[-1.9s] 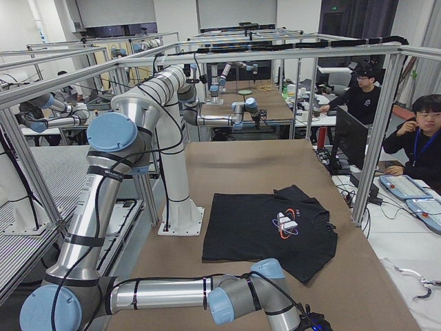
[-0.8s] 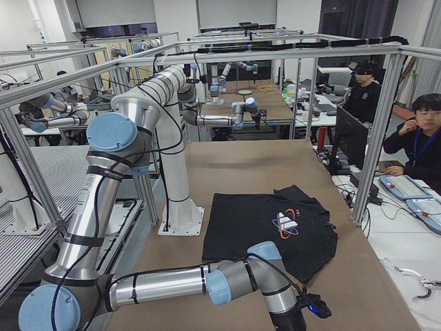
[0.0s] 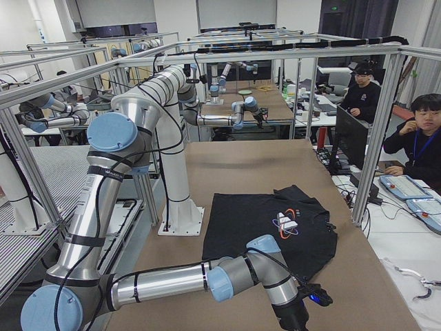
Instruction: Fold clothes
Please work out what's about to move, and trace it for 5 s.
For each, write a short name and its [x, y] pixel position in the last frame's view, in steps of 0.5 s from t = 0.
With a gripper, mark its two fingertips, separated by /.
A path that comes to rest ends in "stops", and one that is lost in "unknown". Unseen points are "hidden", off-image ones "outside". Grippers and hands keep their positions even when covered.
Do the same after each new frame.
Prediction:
left gripper: outside outside outside outside [346, 330]/[347, 330] [339, 324]/[341, 322] [332, 314]/[334, 311] [325, 303]/[326, 300] [319, 295]/[320, 292] stops
right gripper: [260, 128]/[262, 127] [262, 132]/[263, 130] [263, 135]/[265, 134] [271, 140]/[273, 139] [279, 145]/[280, 144] [284, 154]/[285, 152] [287, 165]/[288, 163] [290, 177]/[292, 175] [293, 187]/[294, 185] stops

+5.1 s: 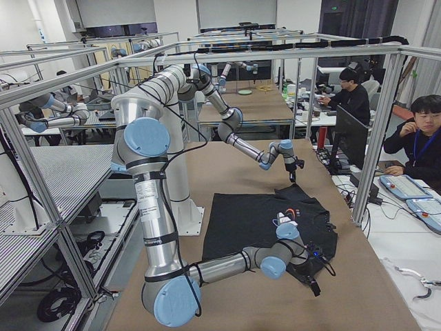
left gripper: [317, 296]/[318, 292] [316, 296]/[318, 293] [316, 296]/[317, 293] [315, 295]/[317, 291] [313, 291]/[314, 287] [309, 286]/[309, 282] [305, 280]/[306, 277] [303, 271]/[304, 270] [300, 251]/[301, 250] [298, 231]/[298, 230] [296, 225]/[297, 223]
right gripper: [294, 183]/[295, 183] [291, 195]/[292, 194] [288, 207]/[290, 206] [291, 210]/[292, 208] [293, 210]/[294, 207] [294, 208]/[296, 205] [294, 208]/[296, 205] [295, 208]/[296, 205] [296, 205]/[297, 202] [297, 203]/[299, 200] [298, 200]/[299, 198]

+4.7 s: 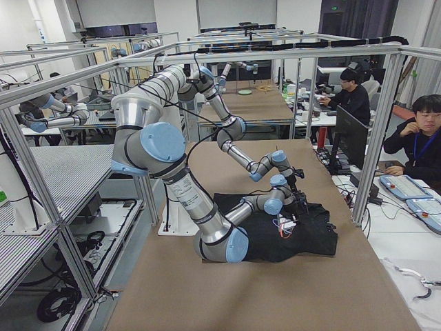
left gripper: [296, 222]/[297, 221] [297, 227]/[298, 225] [297, 232]/[298, 229] [284, 232]/[286, 229] [262, 230]/[266, 228] [241, 227]/[245, 226] [222, 236]/[227, 235] [210, 243]/[216, 242] stops
right gripper: [298, 201]/[299, 199] [298, 200]/[299, 197] [298, 198]/[300, 195] [287, 197]/[289, 194] [270, 196]/[272, 194] [252, 195]/[254, 194] [233, 194]/[236, 192] [220, 193]/[222, 191] [217, 193]/[220, 192] [215, 193]/[218, 192] [214, 194]/[216, 192]

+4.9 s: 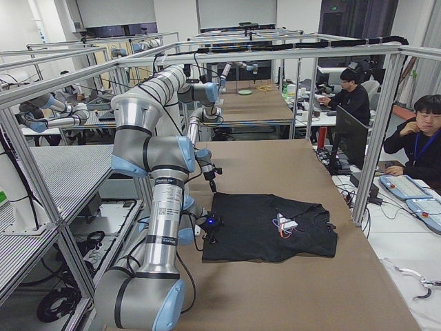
left gripper: [210, 243]/[216, 242] [210, 243]/[216, 242] [210, 243]/[216, 242] [210, 243]/[216, 242] [206, 249]/[212, 248] [201, 255]/[208, 254] [196, 261]/[203, 260] [198, 261]/[202, 260] [200, 260]/[202, 259] [203, 249]/[205, 248] [207, 237]/[209, 237]
right gripper: [214, 194]/[216, 192] [214, 193]/[216, 192] [214, 193]/[216, 192] [214, 193]/[215, 192] [214, 193]/[215, 192] [214, 193]/[215, 192] [214, 193]/[215, 192] [214, 193]/[215, 192] [214, 193]/[215, 192] [220, 188]/[222, 187] [228, 182]/[229, 181]

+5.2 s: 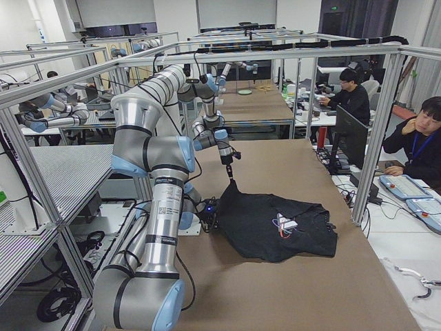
black T-shirt: [271, 225] [260, 224] [249, 223] [237, 221] [244, 223] [253, 225] [260, 228] [260, 231] stops
left gripper: [209, 232]/[211, 232] [201, 226]/[203, 226] [193, 220]/[195, 220] [185, 214]/[187, 214] [207, 222]/[208, 221] [231, 231]/[233, 230] [253, 244]/[254, 242] [257, 249]/[258, 247] stops
right gripper: [231, 179]/[232, 179] [224, 174]/[225, 173] [217, 169]/[218, 168] [210, 163]/[211, 162] [233, 166]/[234, 166] [259, 170]/[260, 170] [282, 178]/[283, 177] [285, 184]/[287, 182] [286, 187]/[287, 185] [274, 187]/[276, 185] [256, 185]/[259, 183]

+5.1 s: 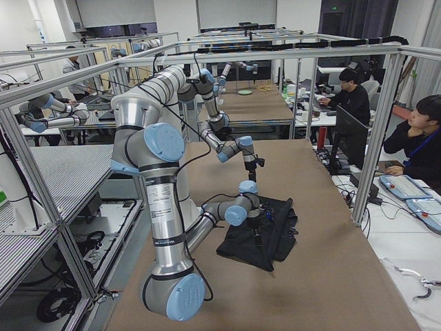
black T-shirt: [259, 233] [259, 233] [259, 233] [260, 232] [266, 223] [270, 219] [278, 219] [286, 220] stops
left gripper: [259, 248]/[260, 244] [259, 248]/[260, 244] [258, 247]/[259, 243] [258, 247]/[259, 243] [257, 247]/[258, 243] [256, 247]/[258, 243] [256, 247]/[258, 243] [257, 247]/[258, 244] [260, 243]/[262, 240] [263, 239]/[267, 237] [255, 242]/[259, 240]
right gripper: [253, 184]/[256, 183] [251, 188]/[253, 187] [249, 192]/[251, 191] [251, 194]/[253, 193] [272, 187]/[273, 187] [282, 184]/[284, 184] [299, 189]/[300, 189] [313, 193]/[314, 193] [307, 191]/[309, 189] [302, 188]/[304, 186] [302, 188]/[304, 186]

